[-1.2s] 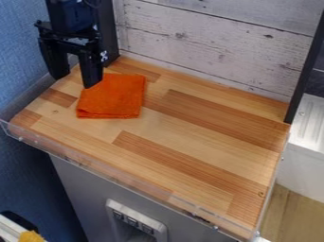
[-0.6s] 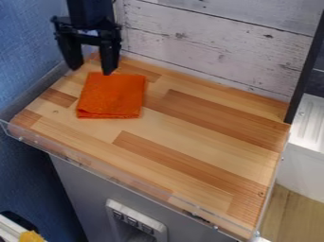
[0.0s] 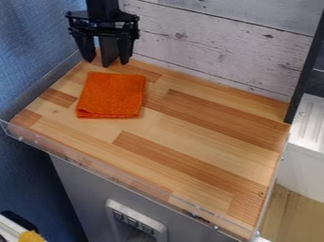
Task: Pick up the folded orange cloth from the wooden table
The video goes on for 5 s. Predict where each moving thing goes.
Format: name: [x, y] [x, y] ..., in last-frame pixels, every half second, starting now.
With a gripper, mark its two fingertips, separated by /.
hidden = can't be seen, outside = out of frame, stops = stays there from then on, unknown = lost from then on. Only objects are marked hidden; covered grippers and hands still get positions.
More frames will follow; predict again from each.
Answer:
orange cloth: [111, 95] [111, 95] [111, 95] [111, 95] [116, 95] [127, 93] [138, 92] [151, 98] [161, 99] [159, 99] [157, 99]
black robot gripper: [90, 61]/[125, 63] [106, 72]/[120, 73] [111, 90]/[118, 90] [112, 102]/[119, 102] [117, 102]/[123, 102] [127, 100]/[133, 100] [137, 98]/[143, 99] [133, 89]/[156, 95] [124, 73]/[154, 83] [121, 71]/[153, 81] [119, 70]/[152, 80]

